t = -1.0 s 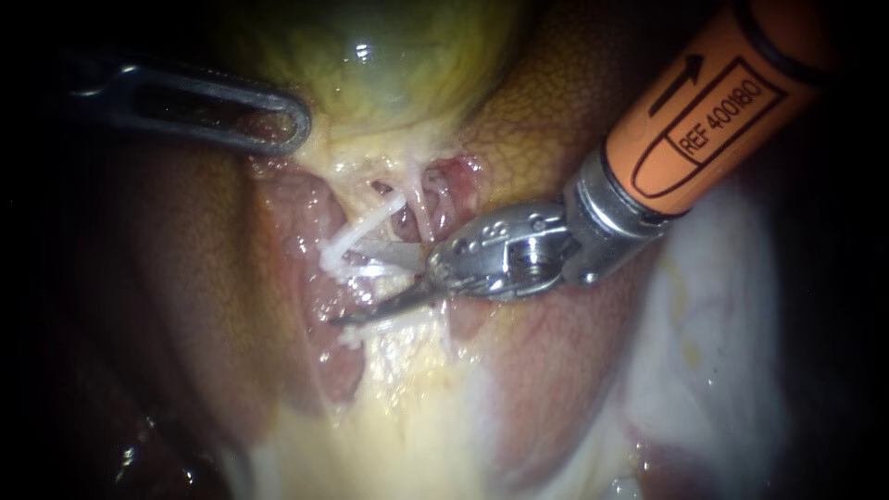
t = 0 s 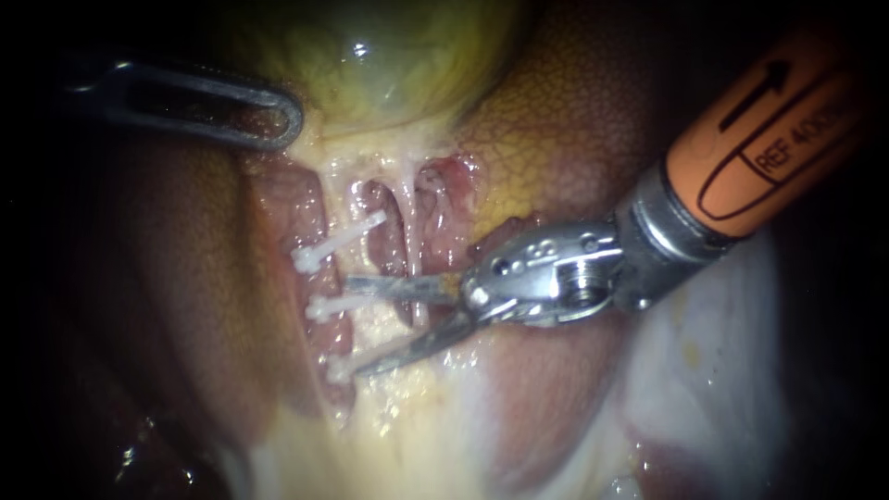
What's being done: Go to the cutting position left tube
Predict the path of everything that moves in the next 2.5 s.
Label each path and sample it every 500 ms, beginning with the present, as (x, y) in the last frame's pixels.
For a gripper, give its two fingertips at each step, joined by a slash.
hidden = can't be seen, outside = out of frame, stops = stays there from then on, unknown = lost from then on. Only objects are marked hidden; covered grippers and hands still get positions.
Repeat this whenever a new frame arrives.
right gripper: (346, 283)/(353, 374) (378, 264)/(390, 345) (377, 250)/(388, 320) (352, 251)/(350, 316) (304, 265)/(307, 329) (267, 276)/(282, 335)

